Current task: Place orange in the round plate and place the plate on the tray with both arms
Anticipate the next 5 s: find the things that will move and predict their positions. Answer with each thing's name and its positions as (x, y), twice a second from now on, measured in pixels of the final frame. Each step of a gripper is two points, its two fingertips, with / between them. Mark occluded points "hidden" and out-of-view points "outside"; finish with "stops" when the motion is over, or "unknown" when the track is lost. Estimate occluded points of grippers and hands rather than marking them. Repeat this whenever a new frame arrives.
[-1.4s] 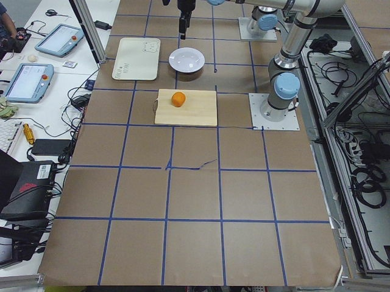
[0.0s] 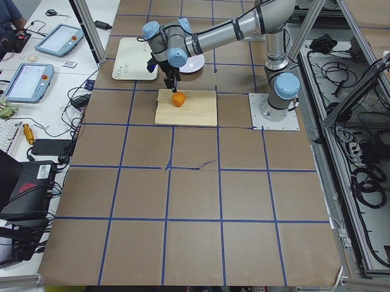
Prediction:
orange: (178, 99) (178, 94) (178, 89) (178, 84) (182, 76) (185, 68) (189, 60) stops
right gripper: (174, 92)/(175, 87) (175, 92)/(177, 85) (176, 91)/(178, 83) (177, 90)/(179, 82) (179, 81)/(181, 73) (182, 71)/(183, 64) (184, 61)/(186, 55) (186, 51)/(187, 46) (187, 41)/(187, 36) (188, 31)/(188, 27) (183, 37)/(183, 32)

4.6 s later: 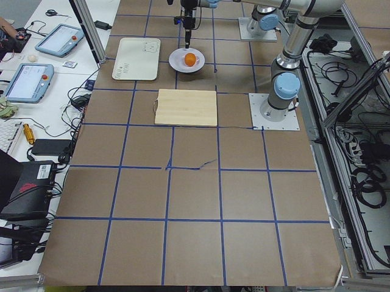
orange: (190, 60) (190, 60) (190, 60) (184, 57) (176, 55) (160, 47) (144, 43) (134, 43) (135, 50) (136, 52) (137, 53)
white round plate: (186, 60) (186, 60) (186, 60) (182, 58) (177, 55) (167, 47) (146, 42) (134, 42) (138, 50) (139, 51) (140, 52)
left gripper: (187, 49)/(187, 44) (187, 51)/(187, 48) (187, 52)/(187, 50) (184, 51)/(184, 48) (180, 49)/(180, 46) (171, 43)/(171, 41) (150, 37)/(151, 35) (139, 38)/(140, 35) (144, 42)/(145, 39) (148, 33)/(149, 30) (153, 24)/(154, 21)
right gripper: (188, 30)/(188, 26) (182, 38)/(183, 33) stops

